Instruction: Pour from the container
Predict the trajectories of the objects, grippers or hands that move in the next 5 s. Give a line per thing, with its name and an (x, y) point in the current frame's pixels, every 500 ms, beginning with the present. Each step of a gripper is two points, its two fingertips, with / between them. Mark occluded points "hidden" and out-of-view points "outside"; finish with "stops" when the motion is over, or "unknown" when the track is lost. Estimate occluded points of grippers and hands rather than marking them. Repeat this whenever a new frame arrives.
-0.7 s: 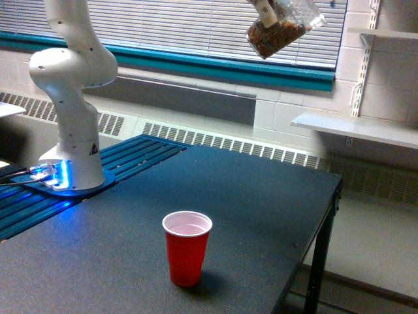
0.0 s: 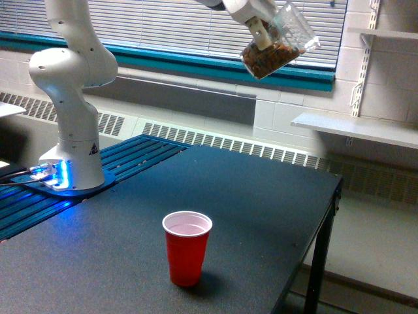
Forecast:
clear plastic container: (280, 42) (248, 63) (213, 92) (181, 121) (160, 135) (150, 152) (143, 167) (143, 174) (145, 177) stops
brown almonds: (269, 58) (236, 80) (201, 107) (170, 134) (150, 148) (140, 162) (132, 173) (133, 178) (139, 183) (142, 185) (143, 183)
gripper: (271, 50)/(273, 51) (245, 63)/(247, 64) (207, 99)/(209, 99) (175, 130)/(177, 130) (155, 141)/(158, 141) (146, 158)/(148, 158) (140, 169)/(142, 170) (137, 175)/(139, 176) (143, 177)/(145, 177) (141, 177)/(143, 178) (146, 175)/(147, 176)

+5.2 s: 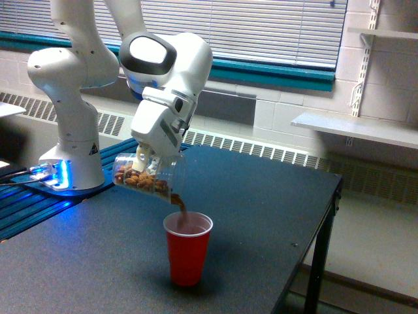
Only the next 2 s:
brown almonds: (144, 181) (152, 185) (164, 194) (179, 207) (190, 218)
gripper: (147, 173)/(148, 174) (150, 173)/(151, 174) (151, 171)/(151, 173) (149, 169)/(149, 170) (152, 164)/(152, 165)

